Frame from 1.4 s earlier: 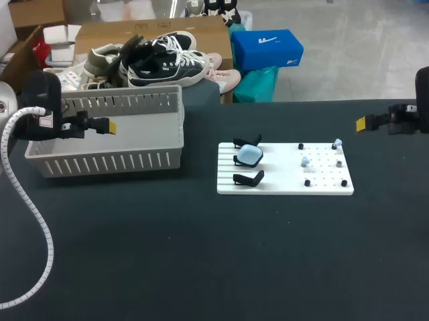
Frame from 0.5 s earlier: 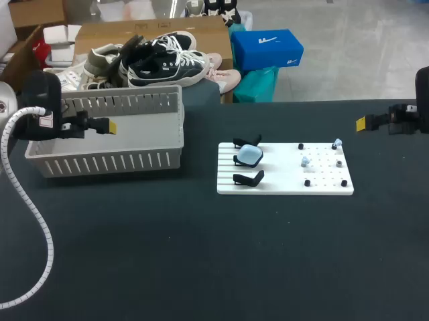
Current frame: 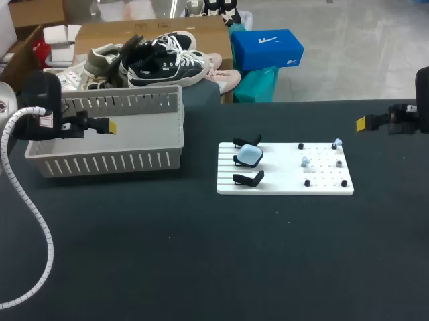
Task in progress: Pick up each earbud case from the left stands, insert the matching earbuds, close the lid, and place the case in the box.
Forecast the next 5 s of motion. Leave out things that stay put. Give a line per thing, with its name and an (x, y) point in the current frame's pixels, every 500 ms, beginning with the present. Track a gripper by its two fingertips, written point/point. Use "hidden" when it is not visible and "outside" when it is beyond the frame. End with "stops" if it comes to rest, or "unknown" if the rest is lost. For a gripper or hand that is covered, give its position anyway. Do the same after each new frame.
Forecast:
robot's left gripper: (83, 134)/(113, 130) (86, 129)/(117, 127) (123, 114)/(147, 126) (162, 113)/(172, 136) (189, 116)/(192, 140) (207, 121)/(209, 148) (218, 126)/(221, 152) (231, 136)/(233, 162) (235, 138)/(238, 164) (239, 141)/(244, 167) (241, 141)/(246, 167)

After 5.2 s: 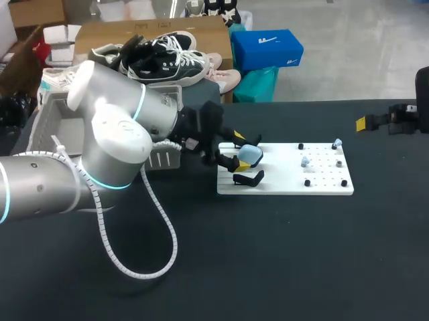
light blue earbud case: (249, 155) (249, 155) (249, 155) (250, 154) (250, 154) (249, 146) (261, 132) (279, 125) (294, 125) (298, 130) (296, 134)
robot's left gripper: (242, 142)/(247, 167) (243, 147)/(247, 165) (244, 149)/(247, 163) (244, 151)/(246, 162) (244, 153)/(245, 160) (244, 146)/(246, 153) (254, 131)/(256, 138) (275, 123)/(277, 131) (288, 123)/(290, 131) (293, 129)/(295, 137) (292, 134)/(293, 143)
robot's right gripper: (359, 127)/(389, 129) (359, 127)/(389, 129) (359, 127)/(389, 129) (359, 127)/(389, 129) (359, 127)/(389, 129) (359, 127)/(389, 129) (358, 125)/(387, 122) (331, 136)/(358, 129) (312, 135)/(337, 127) (307, 134)/(329, 127) (307, 126)/(328, 118)

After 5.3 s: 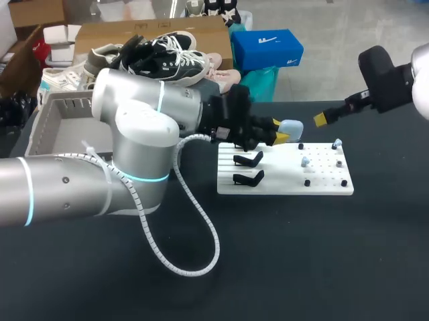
light blue earbud case: (290, 130) (296, 128) (295, 128) (288, 120) (286, 115) (285, 112) stops
robot's left gripper: (285, 130)/(287, 137) (290, 127)/(292, 135) (291, 131)/(292, 139) (284, 122)/(285, 130) (282, 116)/(283, 125) (281, 113)/(282, 121) stops
robot's right gripper: (318, 121)/(339, 113) (308, 131)/(328, 122) (306, 127)/(325, 119) (320, 118)/(342, 109) (334, 127)/(357, 113) (338, 132)/(364, 118) (336, 147)/(362, 130) (333, 154)/(359, 139) (332, 151)/(353, 140) (331, 146)/(347, 139) (333, 147)/(347, 142)

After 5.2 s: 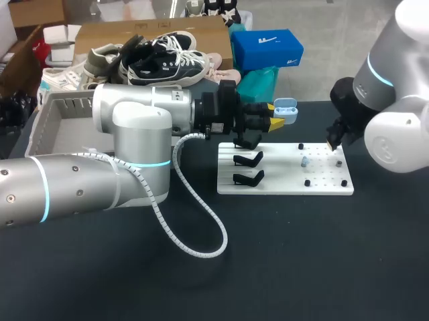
robot's right gripper: (333, 147)/(347, 141) (334, 147)/(346, 143) (335, 147)/(344, 143) (337, 146)/(342, 144) (337, 139)/(342, 137) (343, 139)/(348, 138) (345, 142)/(350, 141) (348, 139)/(355, 140) (319, 115)/(326, 118) (293, 100)/(299, 103) (292, 101)/(298, 104)

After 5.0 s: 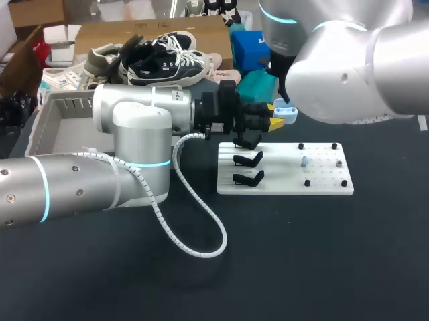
robot's right gripper: (292, 101)/(298, 104) (291, 105)/(297, 107) (289, 108)/(295, 110) (289, 111)/(295, 113) (278, 106)/(306, 117) (286, 115)/(319, 129) (290, 112)/(321, 126) (300, 130)/(328, 135) (311, 154)/(342, 158) (301, 161)/(324, 167) (298, 162)/(319, 168)

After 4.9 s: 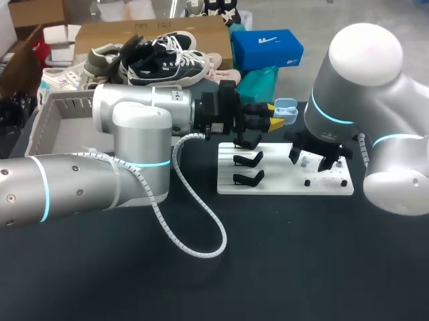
light blue earbud: (305, 161) (305, 161) (305, 161) (306, 160) (307, 159) hidden hidden hidden hidden (284, 108) (282, 109)
robot's right gripper: (298, 162)/(319, 168) (300, 161)/(318, 167) (298, 162)/(314, 167) (302, 162)/(312, 165) (303, 161)/(309, 164) (311, 163)/(317, 164) (305, 145)/(312, 144) (292, 113)/(298, 111) (284, 108)/(290, 106) stops

